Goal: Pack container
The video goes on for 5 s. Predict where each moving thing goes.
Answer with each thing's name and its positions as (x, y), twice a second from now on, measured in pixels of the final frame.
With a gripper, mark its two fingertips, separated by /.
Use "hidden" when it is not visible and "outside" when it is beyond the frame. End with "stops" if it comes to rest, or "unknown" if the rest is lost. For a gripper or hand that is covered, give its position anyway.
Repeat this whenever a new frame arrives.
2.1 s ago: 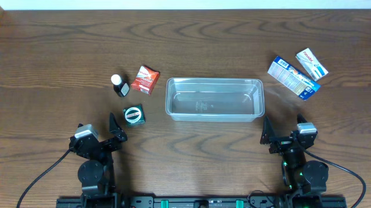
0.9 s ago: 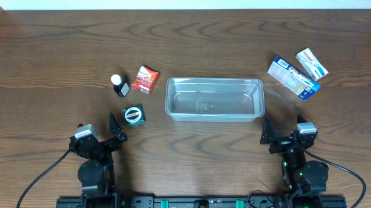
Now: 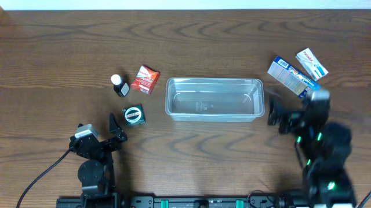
blue Kool Fever box: (294, 78) (294, 78) (294, 78) (293, 79) (296, 76) (296, 63) (246, 80) (237, 89) (231, 93) (229, 95) (228, 94)
robot's right gripper: (273, 96)/(305, 95) (284, 57)/(316, 56) (284, 69)/(313, 65) (283, 79)/(297, 75) (293, 77)/(293, 77) (306, 53)/(306, 53) (251, 84)/(251, 84) (238, 88)/(238, 88) (229, 90)/(229, 90) (226, 98)/(226, 98) (225, 98)/(225, 98)

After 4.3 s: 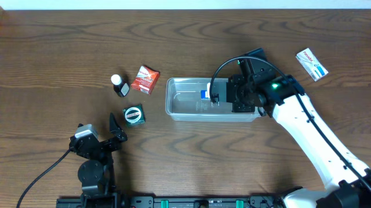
robot's right gripper: (228, 95)/(228, 95) (224, 100)/(224, 100) (228, 94)/(228, 94) (225, 95)/(225, 95) (230, 92)/(230, 92) (229, 97)/(230, 90) (223, 99)/(223, 90) (212, 93)/(216, 77) (205, 99)/(225, 75) (276, 53)/(307, 49) (298, 43)/(327, 42)

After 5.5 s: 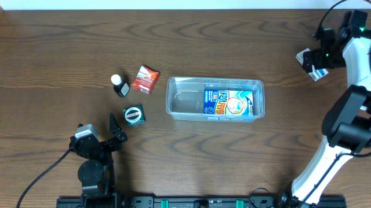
white Panadol box: (312, 65) (312, 65) (311, 66) (312, 55) (315, 38) (286, 38) (244, 67) (235, 90) (234, 97) stops
robot's right gripper: (305, 67)/(331, 64) (299, 70)/(324, 65) (300, 68)/(322, 62) (304, 70)/(314, 68) (308, 63)/(318, 62) (282, 27)/(294, 21) (236, 71)/(242, 62) (233, 100)/(238, 92) (236, 104)/(240, 95) (239, 97)/(241, 87) (237, 99)/(238, 90)

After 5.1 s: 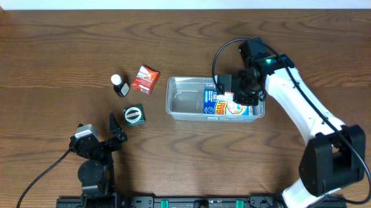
white Panadol box: (235, 97) (234, 107) stops
robot's left gripper: (82, 124)/(111, 115) (82, 124)/(112, 115) (82, 124)/(111, 115) (82, 124)/(112, 115) (82, 124)/(111, 115) (95, 124)/(124, 119) (105, 100)/(134, 98) (114, 59)/(143, 68) (123, 63)/(148, 75) (136, 68)/(159, 80) (136, 67)/(160, 77)
robot's right gripper: (237, 101)/(237, 92) (237, 105)/(238, 93) (230, 107)/(232, 94) (232, 66)/(255, 39) (326, 47)/(364, 53) (330, 50)/(367, 58) stops

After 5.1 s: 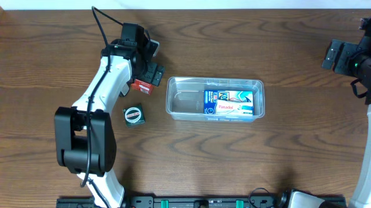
small red box: (146, 80) (146, 80) (147, 80) (148, 80) (146, 77) (153, 66) (174, 79) (191, 93) (193, 96) (193, 99) (193, 101)
robot's left gripper: (137, 67)/(160, 77) (136, 76)/(159, 84) (138, 76)/(157, 83) (141, 79)/(155, 84) (142, 79)/(154, 82) (142, 63)/(157, 63) (182, 86)/(197, 87) (188, 93)/(202, 93) (189, 96)/(202, 97) (189, 99)/(201, 99) (190, 103)/(201, 103)

